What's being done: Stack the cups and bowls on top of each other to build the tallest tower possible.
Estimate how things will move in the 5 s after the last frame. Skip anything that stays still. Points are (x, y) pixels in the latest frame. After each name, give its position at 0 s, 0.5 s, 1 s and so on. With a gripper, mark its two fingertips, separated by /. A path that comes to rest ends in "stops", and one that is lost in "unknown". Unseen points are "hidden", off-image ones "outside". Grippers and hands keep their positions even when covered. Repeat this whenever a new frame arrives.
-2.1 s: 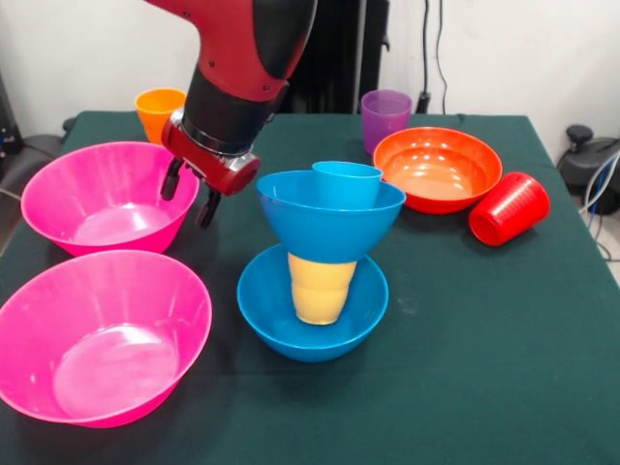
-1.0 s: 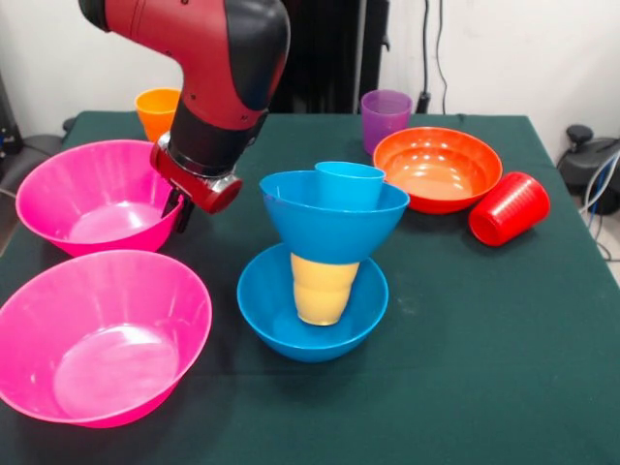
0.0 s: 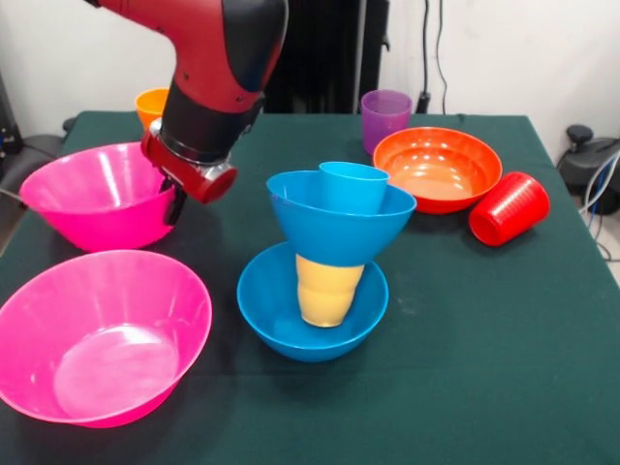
large pink bowl: (106, 196) (112, 153) (105, 126) (113, 101) (157, 47) (226, 5) (288, 7) (339, 22) (360, 45) (352, 70) (330, 81)
gripper: (166, 221)/(166, 221) (160, 184)/(160, 184) (147, 150)/(147, 150) (156, 127)/(156, 127) (215, 60)/(215, 60) outside (375, 1)/(375, 1) (439, 25)/(439, 25) (456, 56)/(456, 56) (439, 99)/(439, 99) (409, 117)/(409, 117)

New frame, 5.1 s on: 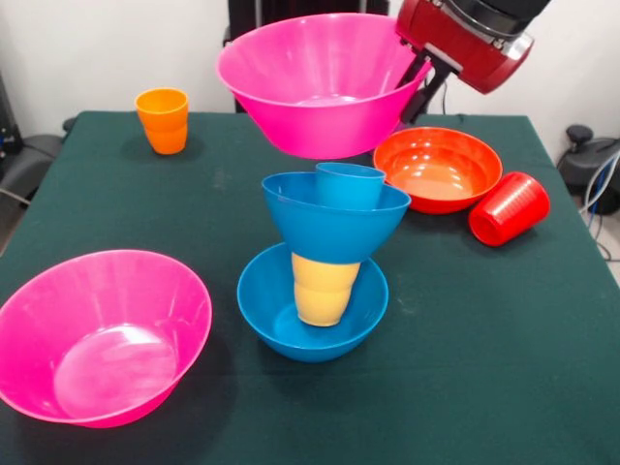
large pink bowl: (325, 83) (325, 75) (337, 71) (336, 78) (330, 93) (333, 103) (343, 106) (355, 114) (365, 125) (364, 136) (357, 139)
gripper: (404, 118)/(404, 118) (403, 111)/(403, 111) (418, 108)/(418, 108) (410, 113)/(410, 113) (398, 133)/(398, 133) (404, 136)/(404, 136) (412, 137)/(412, 137) (424, 141)/(424, 141) (443, 153)/(443, 153) (441, 162)/(441, 162) (432, 166)/(432, 166)

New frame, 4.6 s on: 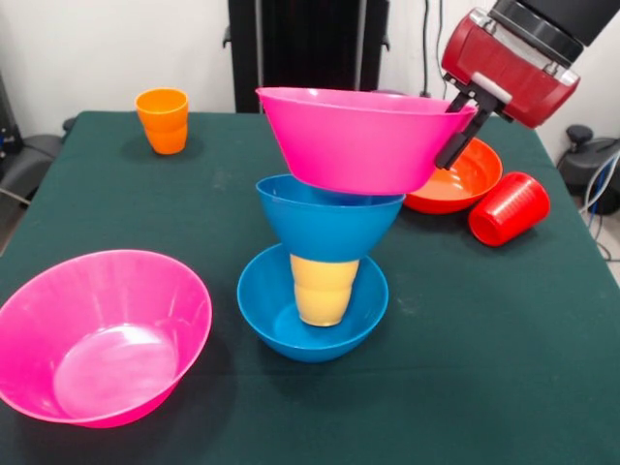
large pink bowl: (363, 139) (356, 139) (354, 139) (335, 139) (305, 139) (298, 142) (305, 151) (305, 166) (310, 194) (313, 219) (309, 227)
blue bowl: (329, 216) (325, 216) (325, 216) (318, 215) (306, 214) (308, 214) (320, 215) (320, 217) (318, 220) (320, 223) (321, 225)
yellow cup: (323, 286) (320, 286) (320, 286) (314, 286) (305, 286) (309, 286) (317, 286) (319, 288) (321, 292) (324, 295) (325, 297)
gripper: (438, 163)/(438, 163) (431, 165)/(431, 165) (430, 165)/(430, 165) (422, 166)/(422, 166) (371, 170)/(371, 170) (364, 172)/(364, 172) (379, 183)/(379, 183) (386, 198)/(386, 198) (399, 232)/(399, 232) (407, 262)/(407, 262) (404, 269)/(404, 269)

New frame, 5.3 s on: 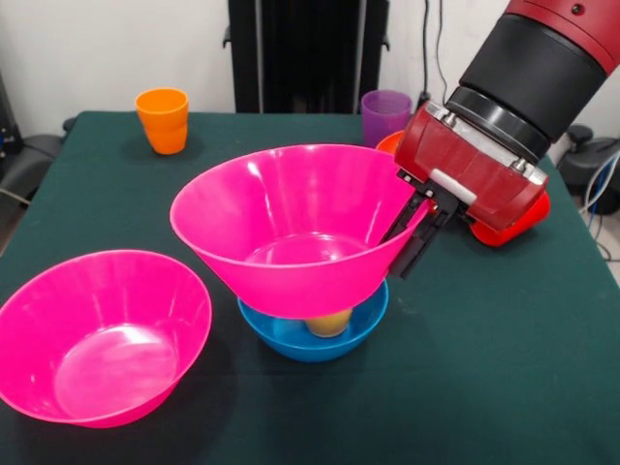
large pink bowl: (301, 228) (311, 243) (317, 248) (310, 220) (299, 179) (318, 180) (327, 178) (341, 201) (356, 232) (361, 234) (381, 246)
blue bowl: (320, 227) (321, 229) (320, 230) (312, 226) (298, 224) (300, 226) (296, 224) (307, 228) (319, 231) stops
gripper: (394, 270)/(394, 270) (406, 283)/(406, 283) (416, 294)/(416, 294) (392, 265)/(392, 265) (363, 233)/(363, 233) (382, 235)/(382, 235) (396, 231)/(396, 231) (418, 252)/(418, 252) (444, 277)/(444, 277) (447, 278)/(447, 278) (468, 285)/(468, 285)

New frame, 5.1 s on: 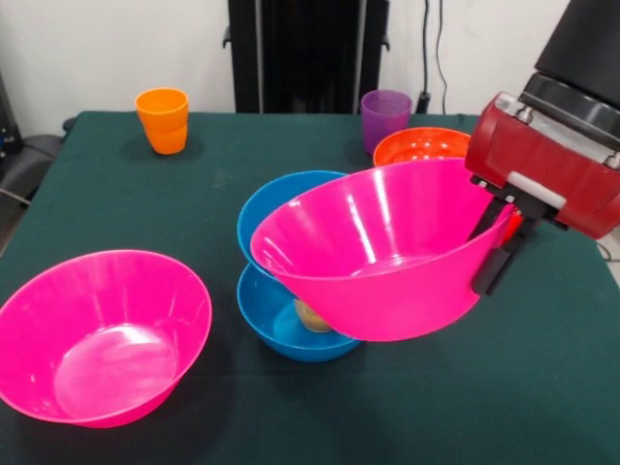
large pink bowl: (383, 247) (419, 265) (429, 272) (432, 266) (442, 237) (449, 213) (468, 180) (478, 116) (447, 103) (382, 117) (338, 129)
light blue cup: hidden (319, 221) (314, 236) stops
gripper: (471, 286)/(471, 286) (520, 306)/(520, 306) (527, 321)/(527, 321) (527, 324)/(527, 324) (533, 296)/(533, 296) (539, 270)/(539, 270) (560, 237)/(560, 237) (565, 172)/(565, 172) (524, 157)/(524, 157) (450, 171)/(450, 171) (408, 182)/(408, 182)

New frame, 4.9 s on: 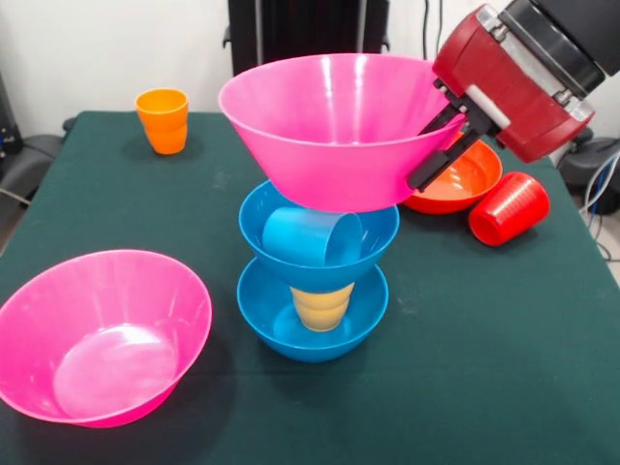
large pink bowl: (341, 129) (328, 132) (315, 131) (314, 134) (313, 167) (310, 179) (284, 175) (281, 170) (290, 156) (300, 147) (311, 148)
gripper: (416, 181)/(416, 181) (396, 184)/(396, 184) (380, 184)/(380, 184) (377, 187)/(377, 187) (386, 212)/(386, 212) (384, 224)/(384, 224) (354, 222)/(354, 222) (346, 219)/(346, 219) (354, 211)/(354, 211) (359, 199)/(359, 199) (373, 205)/(373, 205)

